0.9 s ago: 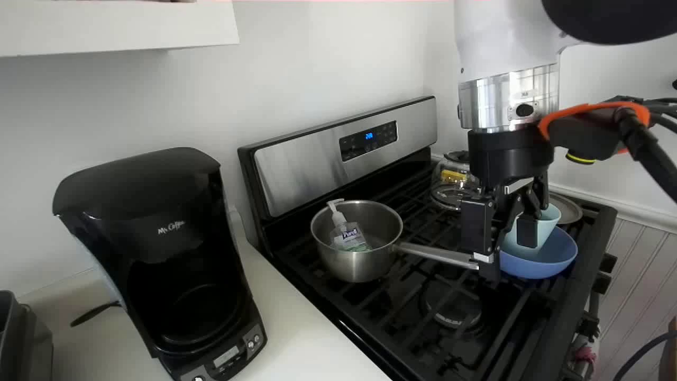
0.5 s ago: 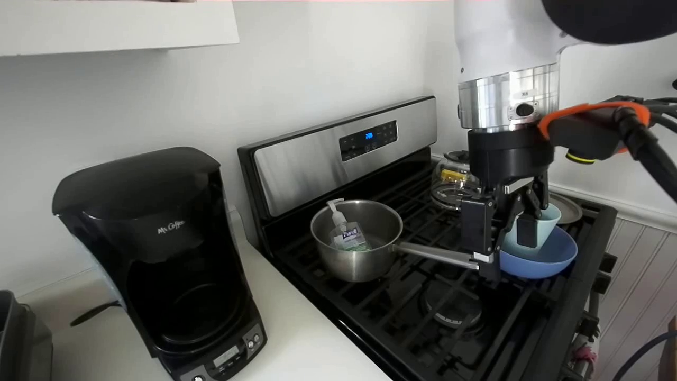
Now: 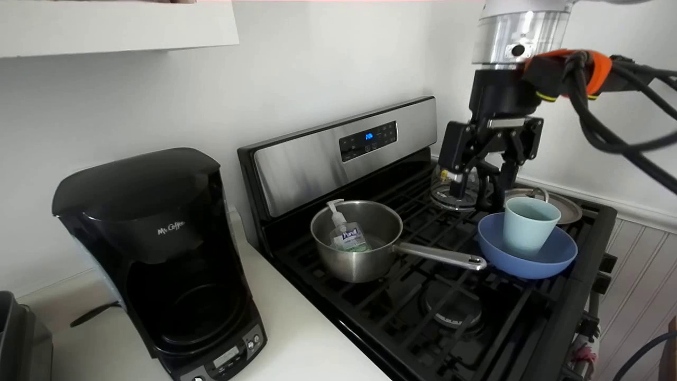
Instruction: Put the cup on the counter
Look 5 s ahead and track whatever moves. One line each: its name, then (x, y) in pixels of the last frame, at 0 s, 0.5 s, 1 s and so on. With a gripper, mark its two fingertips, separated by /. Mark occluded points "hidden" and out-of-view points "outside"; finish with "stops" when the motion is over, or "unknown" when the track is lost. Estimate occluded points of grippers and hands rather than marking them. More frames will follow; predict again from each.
light blue cup: (528, 229) (528, 229) (528, 229) (528, 229) (528, 229) (528, 229) (528, 229) (526, 227) (523, 224) (514, 198) (506, 226)
gripper: (503, 188)/(458, 197) (543, 153)/(491, 152) (555, 156)/(499, 152) (599, 162)/(548, 166) (603, 185)/(556, 190) (595, 198)/(549, 203) (591, 207)/(551, 211) (571, 217)/(555, 219) (548, 212)/(546, 212) (541, 169)/(539, 169) (530, 191)/(528, 191)

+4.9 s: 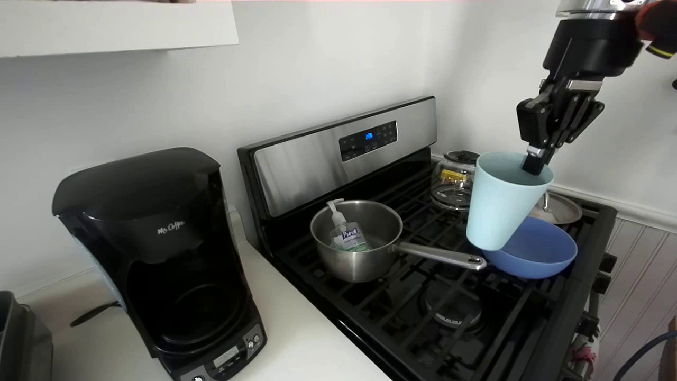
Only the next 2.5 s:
light blue cup: (505, 199) (510, 296) (506, 320) (444, 317) (383, 315) (326, 312)
gripper: (533, 171)/(531, 171) (527, 257)/(525, 258) (521, 277)/(520, 279) (442, 264)/(440, 265) (378, 273)/(376, 273) (351, 291)/(348, 291)

